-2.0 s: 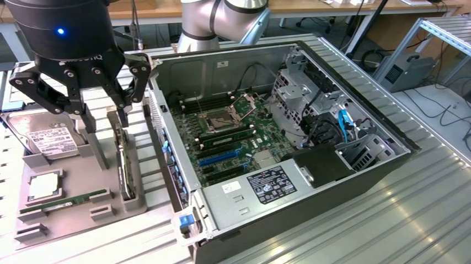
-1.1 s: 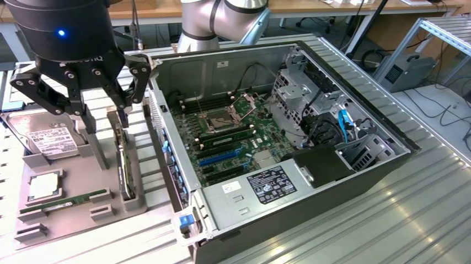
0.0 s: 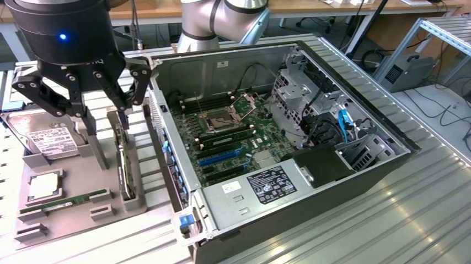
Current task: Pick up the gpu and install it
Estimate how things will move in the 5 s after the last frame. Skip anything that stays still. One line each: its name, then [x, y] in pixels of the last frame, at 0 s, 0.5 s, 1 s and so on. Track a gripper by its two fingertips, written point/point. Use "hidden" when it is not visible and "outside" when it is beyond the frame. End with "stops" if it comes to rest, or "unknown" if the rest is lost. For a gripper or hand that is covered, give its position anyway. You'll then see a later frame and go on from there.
gripper: [125, 125]/[95, 130] [125, 126]/[95, 131] [125, 126]/[95, 132] [125, 127]/[96, 132] [125, 127]/[96, 133] [126, 128]/[96, 133] [126, 130]/[97, 136] [127, 132]/[98, 138] [127, 133]/[98, 138] [127, 133]/[99, 139] [128, 137]/[100, 142]

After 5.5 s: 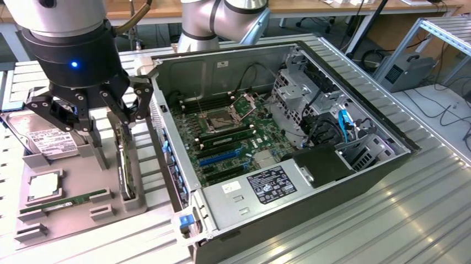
gripper: [128, 137]/[100, 142] [129, 139]/[101, 144] [129, 141]/[102, 147] [131, 148]/[105, 154] stops

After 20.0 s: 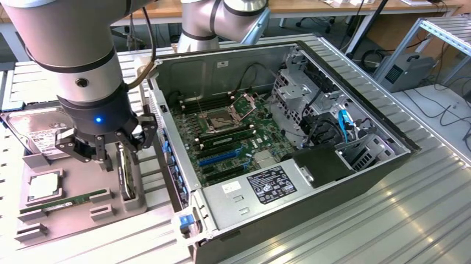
gripper: [135, 161]/[112, 167] [135, 162]/[112, 168] [136, 162]/[112, 168] [136, 163]/[113, 169] [134, 157]/[112, 163] [131, 155]/[109, 159] [131, 160]/[110, 164] [131, 160]/[110, 164] [129, 161]/[112, 164] stops

